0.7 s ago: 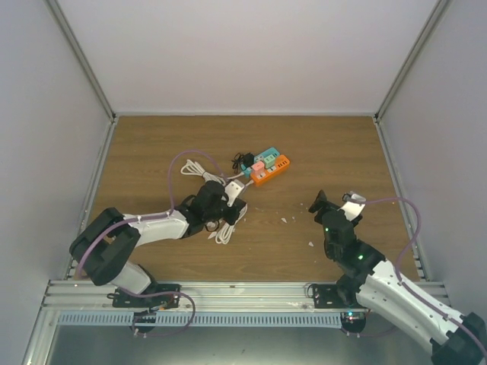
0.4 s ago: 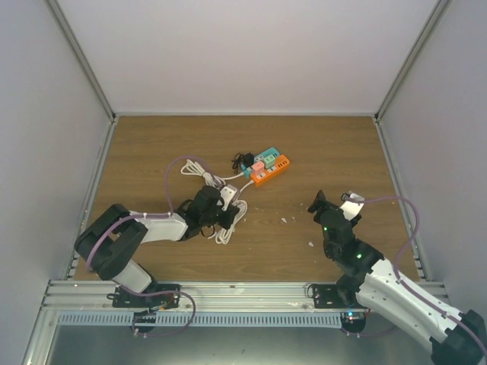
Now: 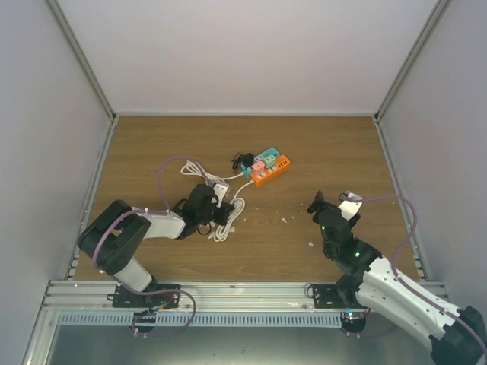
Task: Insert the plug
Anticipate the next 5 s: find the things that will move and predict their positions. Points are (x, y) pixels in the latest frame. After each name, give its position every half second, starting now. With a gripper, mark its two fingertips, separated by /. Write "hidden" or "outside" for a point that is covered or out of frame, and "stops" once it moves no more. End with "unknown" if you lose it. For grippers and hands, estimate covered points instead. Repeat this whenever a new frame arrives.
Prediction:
white cord of orange strip: (229, 219) (227, 218) (226, 217) (225, 216) (221, 213) (216, 210) (211, 209) (204, 208) (201, 206) (194, 202) (191, 202)
robot's left gripper: (231, 206)/(231, 206) (226, 198)/(226, 198) (249, 212)/(249, 212) (241, 219)/(241, 219) (235, 211)/(235, 211) (225, 206)/(225, 206) (223, 206)/(223, 206) (212, 204)/(212, 204) (205, 201)/(219, 202) (204, 175)/(230, 181) (201, 162)/(222, 173)
robot's right gripper: (319, 192)/(346, 204) (319, 192)/(345, 204) (318, 193)/(345, 204) (318, 193)/(345, 205) (318, 193)/(344, 205) (318, 193)/(345, 205) (318, 193)/(345, 205) (318, 193)/(345, 205) (318, 193)/(345, 205) (306, 192)/(333, 199) (282, 181)/(310, 181)

